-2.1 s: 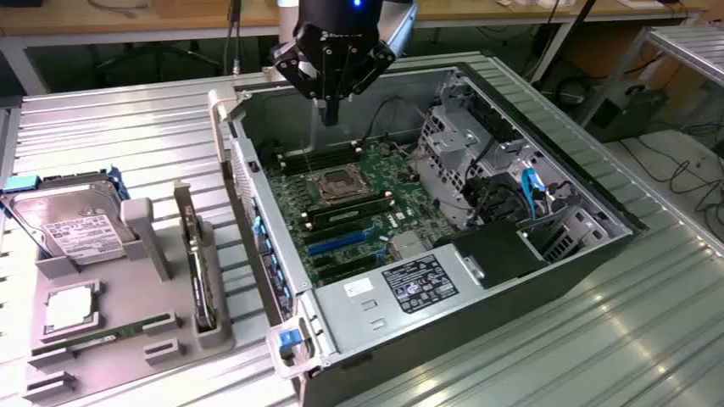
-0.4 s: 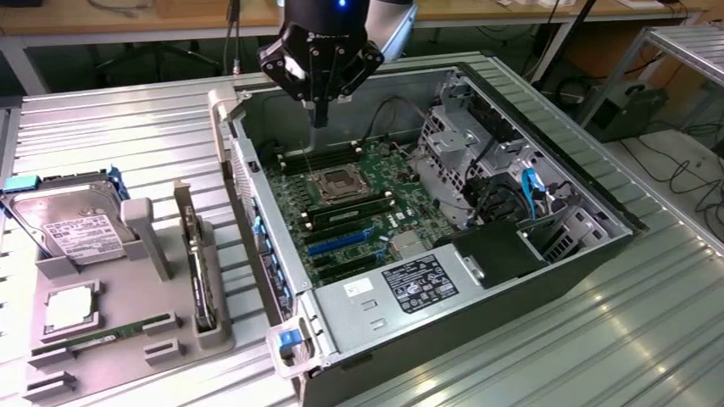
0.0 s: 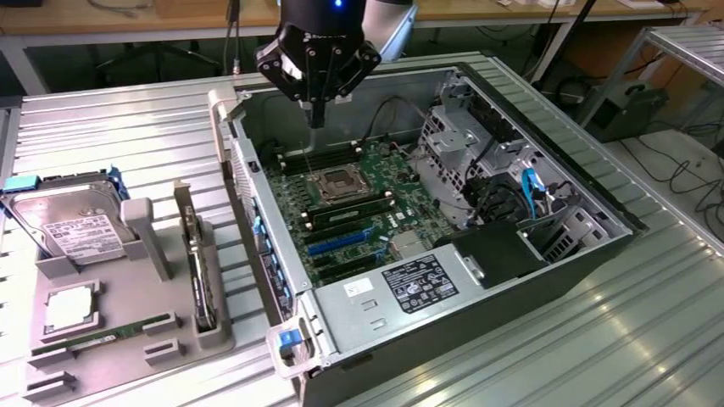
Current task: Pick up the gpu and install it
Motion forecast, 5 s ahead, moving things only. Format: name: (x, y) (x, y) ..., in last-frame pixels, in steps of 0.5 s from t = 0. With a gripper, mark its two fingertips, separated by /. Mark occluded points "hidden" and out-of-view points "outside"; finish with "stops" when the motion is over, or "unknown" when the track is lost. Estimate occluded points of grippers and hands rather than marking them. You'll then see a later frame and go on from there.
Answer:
gripper: (316, 121)/(316, 121) (313, 121)/(312, 121) (311, 122)/(310, 122) (310, 122)/(309, 122) (308, 122)/(308, 122) (307, 122)/(307, 122) (306, 123)/(305, 123) (290, 125)/(289, 126) stops

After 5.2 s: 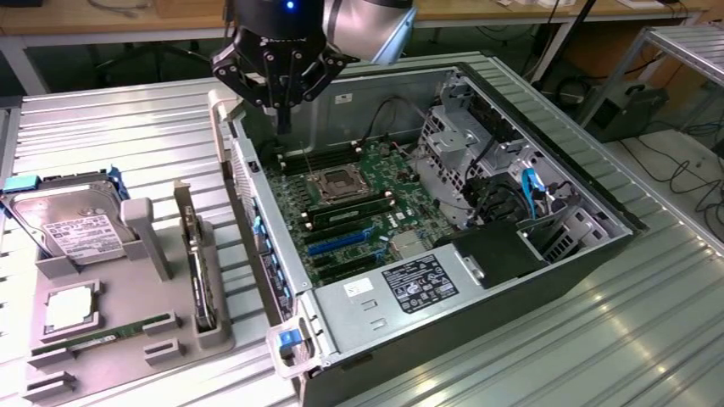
gripper: (284, 127)/(283, 127) (280, 127)/(280, 127) (278, 128)/(277, 128) (276, 128)/(275, 128) (274, 128)/(274, 128) (273, 128)/(272, 128) (271, 129)/(270, 129) (269, 129)/(268, 129) stops

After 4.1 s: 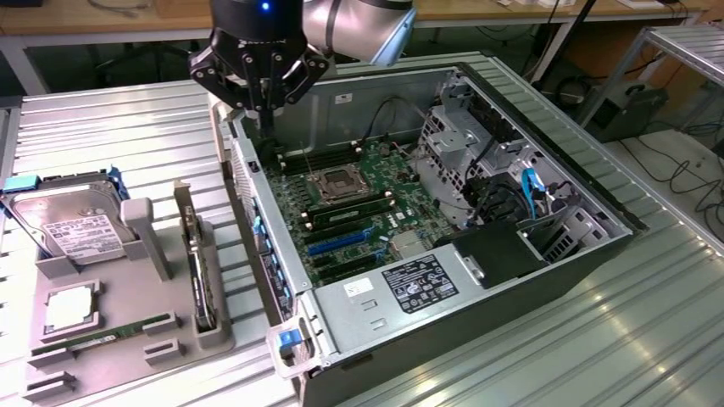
gripper: (267, 129)/(267, 130) (265, 130)/(265, 130) (263, 130)/(263, 130) (261, 130)/(261, 131) (260, 131)/(259, 131) (258, 131)/(257, 131) (256, 131)/(255, 132) (253, 132)/(252, 132) (251, 132)/(251, 132) stops

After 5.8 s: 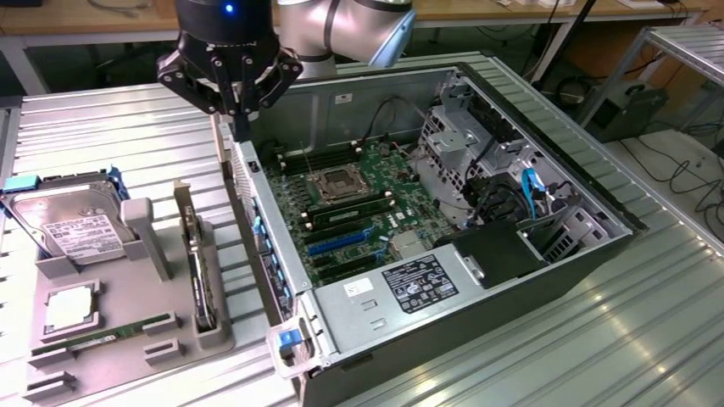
gripper: (244, 134)/(243, 134) (241, 134)/(241, 134) (239, 134)/(238, 135) (237, 135)/(236, 135) (234, 135)/(234, 135) (232, 136)/(232, 136) (230, 136)/(230, 136) (228, 136)/(228, 137) (226, 137)/(225, 137) stops

